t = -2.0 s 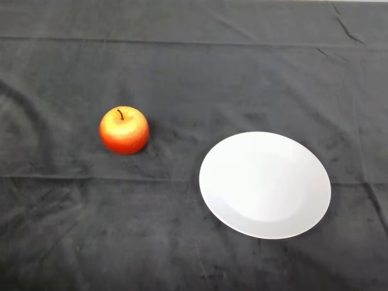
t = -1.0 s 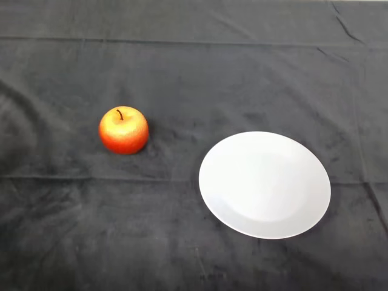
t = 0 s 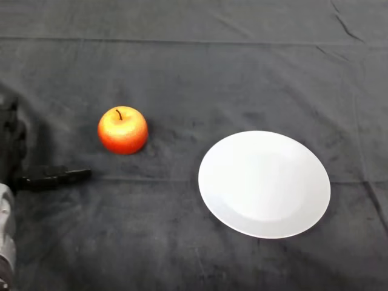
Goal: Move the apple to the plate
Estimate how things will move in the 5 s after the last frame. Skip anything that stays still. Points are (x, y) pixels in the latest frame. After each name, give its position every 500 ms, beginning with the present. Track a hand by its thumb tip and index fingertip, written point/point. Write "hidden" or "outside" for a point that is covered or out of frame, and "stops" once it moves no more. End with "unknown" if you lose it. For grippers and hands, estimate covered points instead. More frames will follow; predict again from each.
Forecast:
red and yellow apple: (124, 130) (124, 130) (124, 130) (127, 130) (130, 130) (136, 134) (138, 134) (153, 111) (195, 97) (241, 124) (261, 149)
black robot hand: (90, 174)/(13, 99) (124, 167)/(67, 73) (137, 183)/(98, 88) (149, 181)/(117, 84) (150, 172)/(125, 90) (147, 159)/(149, 104) (149, 159)/(155, 109) (161, 139)/(170, 85) (197, 129)/(216, 72) (238, 155)/(269, 104) (250, 179)/(295, 136)

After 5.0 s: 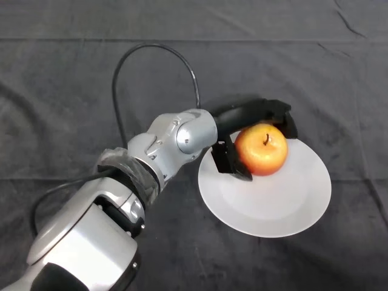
red and yellow apple: (261, 149) (261, 162) (261, 167) stops
black robot hand: (250, 179)/(295, 136) (247, 190)/(295, 152) (239, 200)/(304, 116) (230, 162)/(280, 56) (200, 123)/(223, 0) (158, 104)/(145, 0) (103, 128)/(71, 5) (52, 148)/(0, 61) outside outside outside

